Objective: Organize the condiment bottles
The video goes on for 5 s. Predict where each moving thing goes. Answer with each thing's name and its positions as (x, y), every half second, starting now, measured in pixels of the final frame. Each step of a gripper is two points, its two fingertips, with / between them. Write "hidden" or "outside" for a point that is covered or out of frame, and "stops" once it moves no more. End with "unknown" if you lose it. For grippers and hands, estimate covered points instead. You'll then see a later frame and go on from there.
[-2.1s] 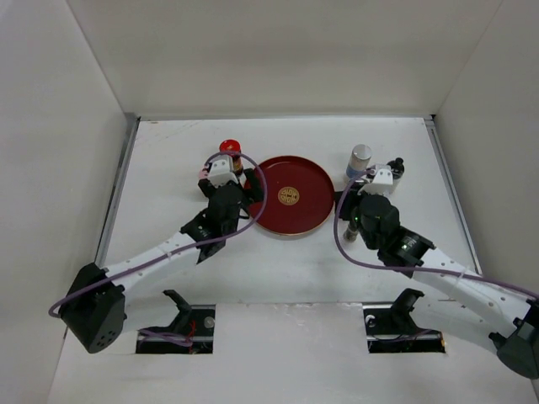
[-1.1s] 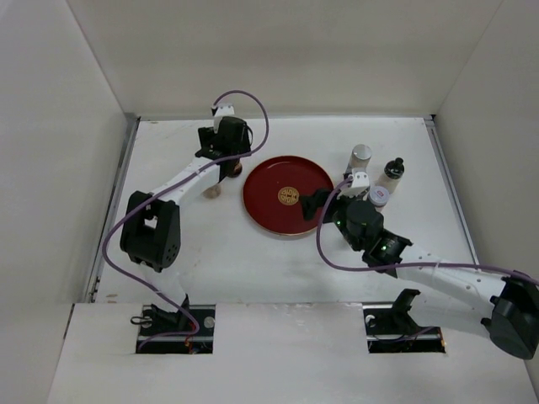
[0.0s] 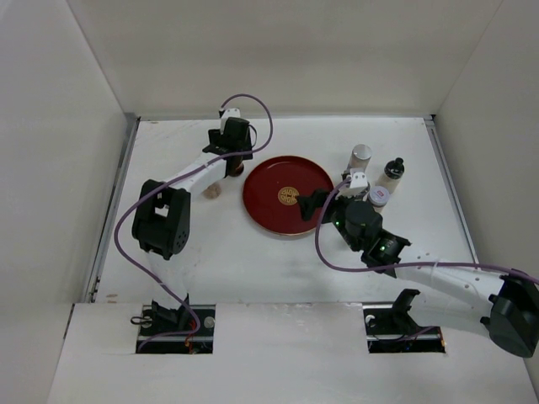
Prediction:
red-lidded sauce jar: (233, 158) hidden hidden hidden (271, 167) stops
pink-capped shaker: (209, 183) hidden (209, 183) (209, 183) (209, 183) hidden hidden hidden hidden (260, 197) (260, 197)
robot's left gripper: (222, 153)/(242, 151) (238, 132)/(259, 131) (262, 155)/(282, 157) (261, 161)/(281, 163) (239, 145)/(268, 143) (190, 173)/(213, 163) (201, 176)/(213, 171) (235, 171)/(249, 168) (251, 188)/(268, 187) (243, 183)/(273, 180) (227, 188)/(255, 183)
robot's right gripper: (298, 196)/(323, 193) (302, 195)/(327, 192) (310, 192)/(335, 191) (310, 191)/(335, 191) (310, 191)/(335, 191) (308, 192)/(334, 191) (307, 193)/(332, 192) (306, 195)/(331, 193) (307, 195)/(332, 194) (339, 176)/(366, 182) (344, 183)/(373, 187)

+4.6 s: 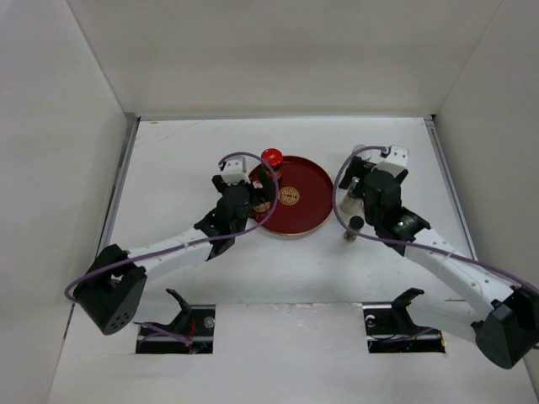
grey-topped salt grinder: (352, 196) (352, 196) (342, 185) (320, 160) (296, 163) (296, 165) (296, 165) (296, 165) (296, 165) (296, 165) hidden
silver-lidded bottle with blue label: (358, 164) (358, 164) (358, 164) (358, 164) (358, 164) (358, 164) (358, 164) (358, 164) (358, 164) (312, 174) (288, 186)
robot's left gripper: (240, 180)/(270, 178) (227, 188)/(255, 182) (224, 186)/(252, 180) (220, 187)/(247, 180) (220, 188)/(247, 181) (220, 189)/(247, 181) (220, 189)/(247, 181) (220, 189)/(247, 181) (220, 189)/(247, 181) (212, 192)/(237, 182) (211, 192)/(236, 181)
robot's right gripper: (348, 169)/(377, 176) (344, 184)/(373, 188) (347, 183)/(367, 186) (317, 144)/(338, 145) (291, 150)/(310, 149) (289, 146)/(309, 147) (329, 128)/(357, 134) (353, 143)/(379, 151) (356, 153)/(375, 157) (299, 166)/(319, 164) (277, 177)/(295, 173)

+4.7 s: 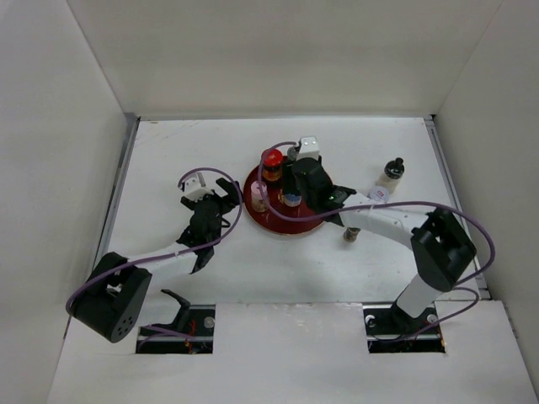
short white-lidded jar: (376, 202) (376, 202) hidden hidden hidden hidden (316, 180) stops
white bottle with black spout cap: (391, 175) (391, 175) hidden hidden hidden hidden (391, 175) hidden (391, 175) (384, 174) (358, 171)
robot's right gripper: (285, 177)/(304, 174) (270, 176)/(296, 172) (354, 148)/(380, 157) (368, 186)/(394, 197) (371, 190)/(389, 199) (325, 160)/(344, 164) (307, 170)/(329, 172) (346, 147)/(372, 156) (387, 161)/(411, 174) (386, 161)/(403, 169) (377, 152)/(395, 160)

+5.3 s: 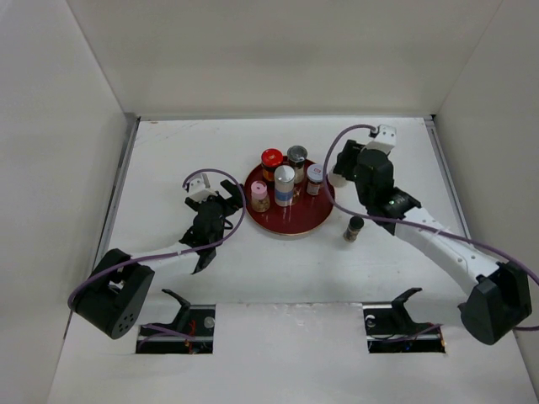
white bottle with black spout cap: (341, 169) (309, 195) (288, 211) stops
small black-capped spice jar: (354, 229) (354, 229) hidden (354, 229) (354, 229) (352, 227) hidden (308, 199) stops
robot's left gripper: (216, 194)/(241, 184) (216, 194)/(240, 184) (216, 194)/(240, 184) (216, 194)/(240, 184) (215, 194)/(240, 184) (216, 194)/(240, 184) (214, 194)/(238, 183) (209, 193)/(234, 181) (209, 197)/(233, 183) (208, 189)/(234, 175) (215, 183)/(243, 171)
robot's right gripper: (341, 154)/(360, 158) (295, 183)/(314, 182) (278, 200)/(298, 197) (311, 184)/(339, 185) (348, 216)/(375, 221) (348, 218)/(361, 220) (323, 185)/(336, 186) (305, 191)/(318, 191) (298, 190)/(322, 189) (326, 169)/(353, 174) (366, 184)/(389, 198)

